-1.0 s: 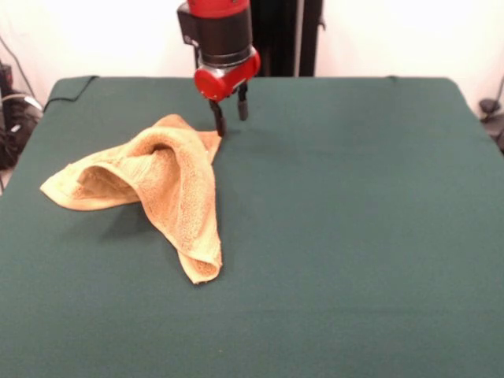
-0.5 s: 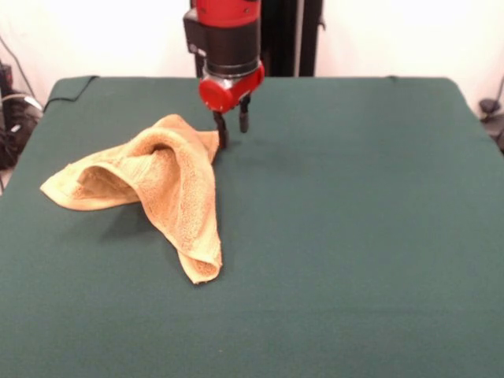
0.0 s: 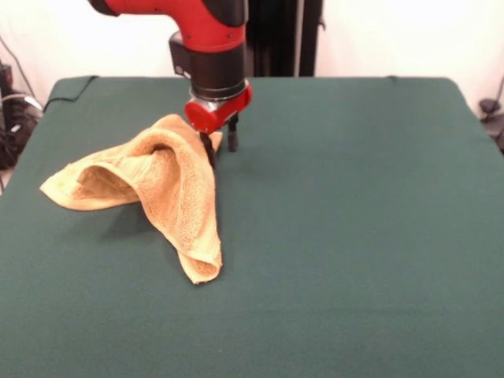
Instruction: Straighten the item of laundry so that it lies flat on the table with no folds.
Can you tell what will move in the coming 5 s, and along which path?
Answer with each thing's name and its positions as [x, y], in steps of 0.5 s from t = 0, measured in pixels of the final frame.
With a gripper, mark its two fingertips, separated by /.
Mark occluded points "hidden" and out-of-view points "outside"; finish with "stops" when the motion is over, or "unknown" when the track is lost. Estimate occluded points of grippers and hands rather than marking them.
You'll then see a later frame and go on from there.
orange towel: [151, 184] [151, 184] [147, 186] [141, 186] [133, 190] [128, 194] [126, 197] stops
gripper: [232, 148]/[216, 161] [231, 147]/[215, 160] [224, 142]/[208, 157] [206, 130]/[188, 143] [190, 134]/[171, 147] [183, 154]/[164, 167] [180, 163]/[160, 177] [179, 164]/[161, 177] [165, 176]/[165, 176] stops

